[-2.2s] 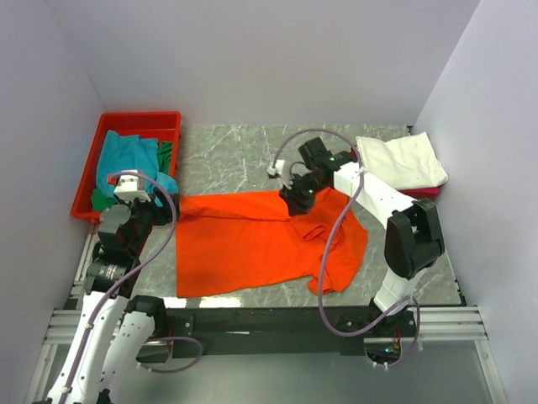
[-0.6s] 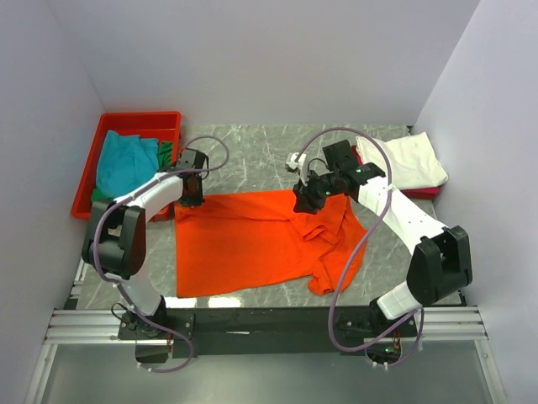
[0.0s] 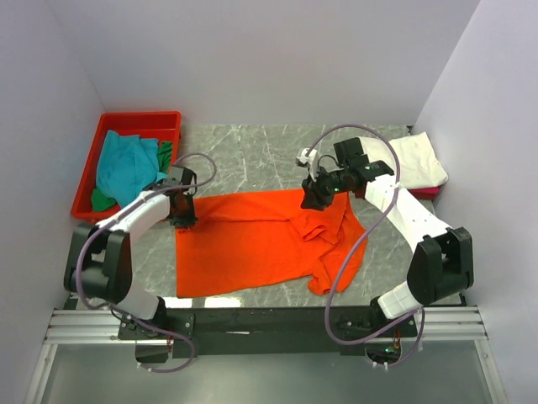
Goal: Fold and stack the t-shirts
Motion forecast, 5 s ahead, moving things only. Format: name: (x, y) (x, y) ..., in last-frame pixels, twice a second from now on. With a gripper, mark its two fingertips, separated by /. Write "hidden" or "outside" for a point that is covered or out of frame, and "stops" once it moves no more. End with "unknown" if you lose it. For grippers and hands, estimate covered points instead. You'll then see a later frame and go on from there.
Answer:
robot's left gripper: (188, 227)/(191, 227) (188, 215)/(195, 214) (207, 208)/(211, 207) (194, 219)/(202, 216) (185, 220)/(192, 217) (184, 225)/(187, 222) (180, 229)/(183, 227) (178, 229)/(181, 227) (180, 227)/(184, 224) (188, 214)/(201, 206) (196, 202)/(207, 196)
robot's right gripper: (301, 206)/(304, 199) (307, 203)/(310, 196) (308, 202)/(312, 196) (293, 222)/(296, 214) (295, 221)/(299, 213) (297, 222)/(299, 216) (298, 220)/(298, 220) (303, 215)/(303, 215) (307, 216)/(307, 216) (338, 186)/(343, 182) (341, 181)/(346, 180)

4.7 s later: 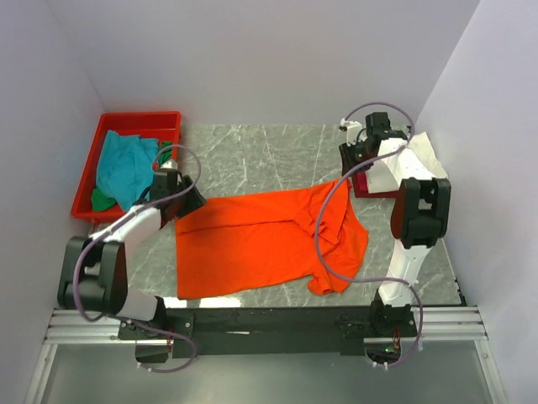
robot's left gripper: (193, 208)/(205, 202) (197, 205)/(208, 199) (198, 202)/(208, 196) (197, 201)/(206, 196) (198, 195)/(208, 189) (189, 162)/(208, 156) (192, 204)/(212, 197) (204, 230)/(221, 223) (212, 236)/(228, 230) stops
robot's right gripper: (342, 176)/(347, 174) (342, 182)/(347, 181) (343, 187)/(343, 187) (356, 188)/(356, 188) (353, 186)/(356, 186) (346, 196)/(350, 192) (333, 272)/(329, 259) (336, 287)/(331, 274) (322, 282)/(322, 282) (279, 257)/(276, 246) (315, 292)/(309, 281)

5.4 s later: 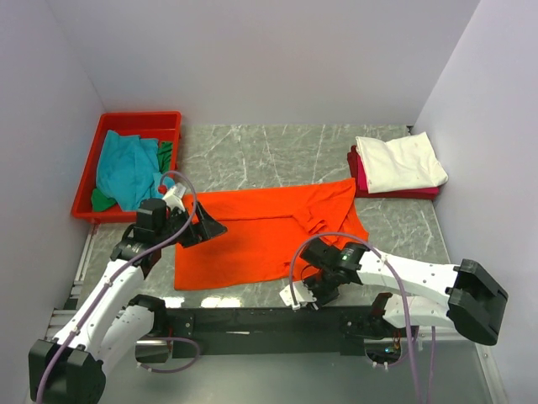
robot's left gripper: (209, 235)/(226, 229) (209, 235)/(226, 229) (207, 235)/(224, 227) (205, 239)/(220, 228) (198, 252)/(212, 234) (188, 268)/(198, 248) (183, 282)/(192, 267) (175, 288)/(183, 277) (178, 291)/(186, 281) (184, 294)/(190, 284) (186, 294)/(190, 283)
robot's right gripper: (316, 304)/(311, 297) (316, 302)/(310, 291) (316, 301)/(313, 295) (316, 298)/(316, 298) (329, 297)/(329, 297) (336, 295)/(336, 295) (331, 285)/(331, 285) (331, 282)/(331, 282) stops

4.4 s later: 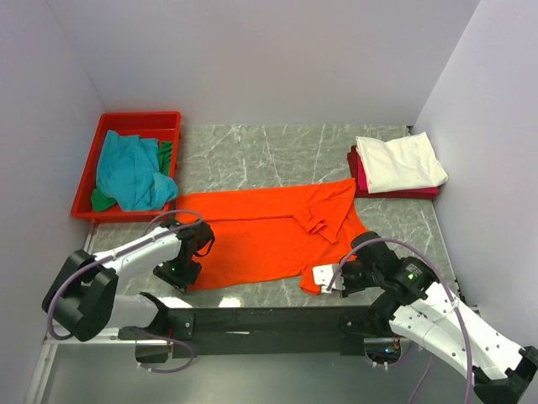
orange t-shirt: (271, 235) (271, 235) (271, 234) (271, 233) (271, 227) (272, 220) (272, 219) (272, 218) (272, 217) stops
robot's left gripper: (184, 293)/(191, 284) (186, 295)/(190, 284) (189, 285)/(189, 284) (187, 275)/(187, 275) (189, 258)/(189, 258) (184, 241)/(184, 241) (189, 229)/(189, 229) (187, 228)/(187, 228) (188, 228)/(189, 226) (186, 230)/(193, 218) (193, 243)/(200, 235)
robot's right gripper: (333, 279)/(333, 279) (332, 279)/(332, 279) (333, 278)/(333, 278) (334, 272)/(334, 272) (331, 235)/(331, 235) (335, 213)/(335, 213) (333, 197)/(333, 197) (337, 188)/(337, 188) (336, 180)/(336, 180) (332, 173)/(332, 173) (326, 169)/(326, 169)

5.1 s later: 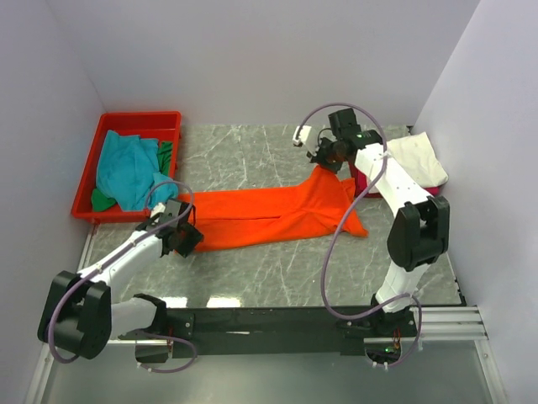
robot's left gripper: (194, 248)/(201, 240) (194, 240)/(202, 233) (200, 240)/(208, 234) (201, 241)/(209, 235) (201, 242)/(209, 236) (206, 240)/(215, 235) (215, 241)/(223, 237) (218, 238)/(226, 234) (214, 244)/(220, 240) (204, 250)/(215, 244) (208, 246)/(218, 240)
robot's right gripper: (321, 167)/(321, 167) (313, 169)/(313, 169) (303, 173)/(303, 173) (299, 176)/(299, 176) (293, 179)/(293, 179) (321, 199)/(326, 187) (361, 219)/(368, 213) (361, 218)/(361, 218) (381, 230)/(381, 230) (371, 230)/(377, 227) (361, 227)/(362, 227)

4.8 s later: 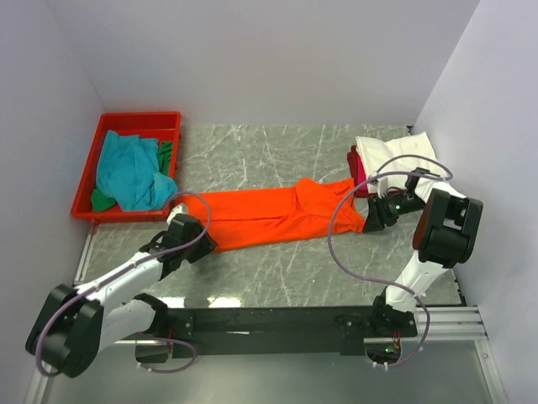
robot's left gripper: (206, 250)/(216, 244) (205, 244)/(212, 239) (201, 249)/(210, 243) (198, 230)/(210, 224) (199, 231)/(211, 225) (199, 231)/(211, 226) (200, 231)/(211, 226) (200, 231)/(211, 226) (200, 231)/(212, 226) (200, 232)/(212, 226) (191, 214)/(203, 210)
robot's right gripper: (362, 230)/(367, 227) (374, 230)/(374, 230) (382, 234)/(388, 230) (322, 202)/(327, 196) (303, 202)/(309, 198) (306, 204)/(312, 201) (305, 204)/(310, 201) (306, 203)/(310, 201) (303, 202)/(303, 202) (279, 214)/(287, 204) (249, 247)/(248, 228)

